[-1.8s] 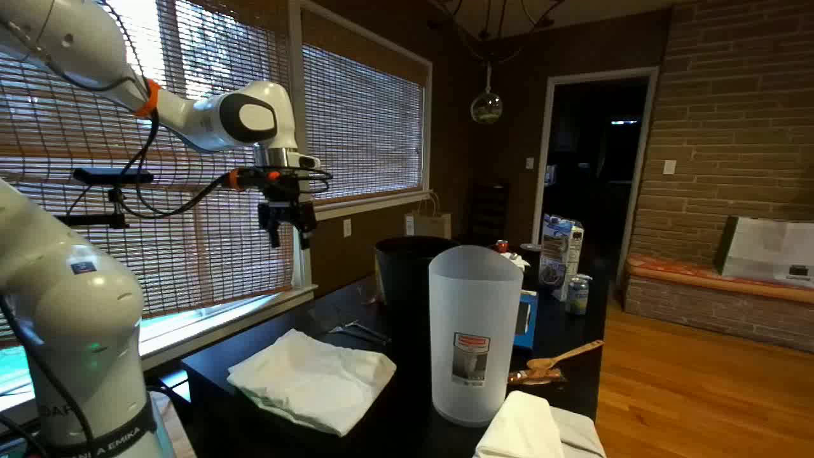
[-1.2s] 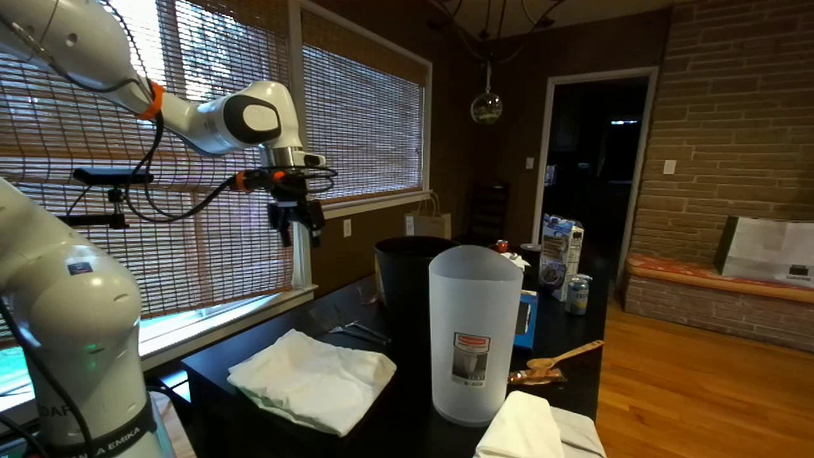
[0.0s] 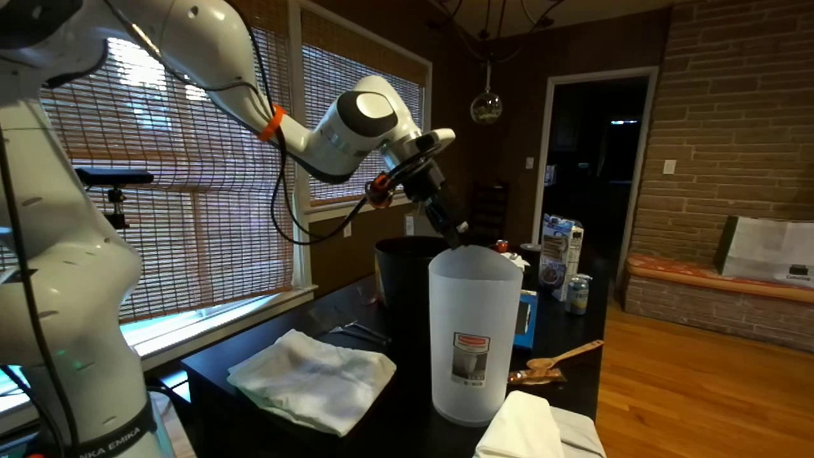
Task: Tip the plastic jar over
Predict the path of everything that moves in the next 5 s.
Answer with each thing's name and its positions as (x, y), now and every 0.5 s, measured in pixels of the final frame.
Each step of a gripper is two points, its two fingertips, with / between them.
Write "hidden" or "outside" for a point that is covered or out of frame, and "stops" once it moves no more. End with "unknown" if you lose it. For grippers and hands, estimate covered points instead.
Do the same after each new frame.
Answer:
translucent plastic jar: (473, 335) (473, 335) (473, 335) (474, 334) (467, 331) (459, 330) (456, 332) (447, 333) (443, 335) (444, 336) (451, 334)
gripper: (472, 243)/(460, 247) (457, 269)/(459, 271) (453, 284)/(458, 278) (456, 296)/(460, 291) (460, 298)/(461, 297) (458, 297)/(460, 296) (445, 296)/(447, 294) (422, 295)/(424, 294) (417, 297)/(420, 296) (419, 296)/(422, 295) (424, 287)/(427, 287)

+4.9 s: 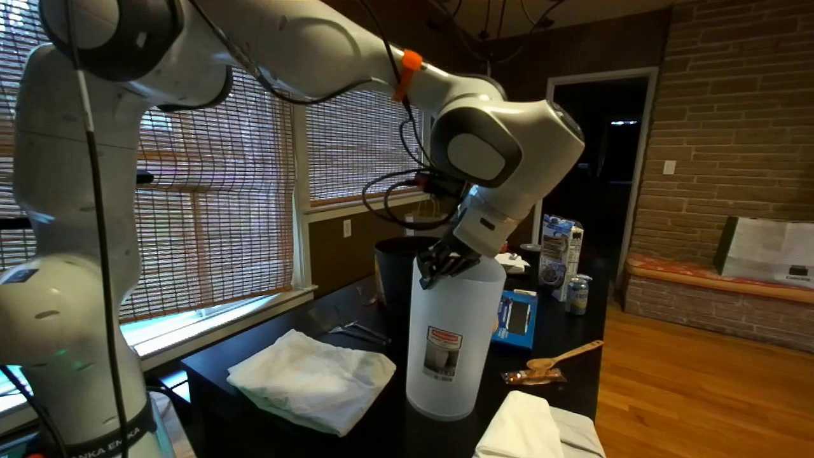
translucent plastic jar: (452, 335) (447, 331) (448, 331) (449, 332) (450, 333) (442, 338) (405, 360) (412, 368) (419, 377) stops
white folded cloth: (312, 380) (312, 380) (312, 380) (312, 380) (311, 380) (307, 379) (292, 375) (290, 373) stops
gripper: (424, 288)/(427, 288) (420, 272)/(423, 272) (419, 271)/(423, 272) (427, 279)/(431, 280) (426, 290)/(429, 292) (422, 299)/(425, 300) (413, 350)/(416, 352) (417, 392)/(424, 397) (424, 368)/(455, 383) (420, 283)/(462, 294) (408, 230)/(445, 233)

